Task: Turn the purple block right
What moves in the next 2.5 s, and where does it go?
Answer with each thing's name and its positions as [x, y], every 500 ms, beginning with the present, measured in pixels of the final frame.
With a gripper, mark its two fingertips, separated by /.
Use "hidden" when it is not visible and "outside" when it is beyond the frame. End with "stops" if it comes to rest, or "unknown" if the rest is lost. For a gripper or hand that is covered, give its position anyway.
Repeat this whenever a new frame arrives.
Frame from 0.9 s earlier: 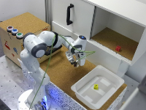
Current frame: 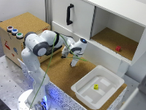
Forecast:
small purple block: [71, 64] [71, 63] [70, 61] [71, 63] [71, 65] [72, 66]
robot gripper: [72, 66]/[71, 63] [70, 65]/[72, 62] [69, 63]/[71, 60] [70, 64]/[72, 62] [70, 66]/[73, 63] [71, 68]/[73, 65]

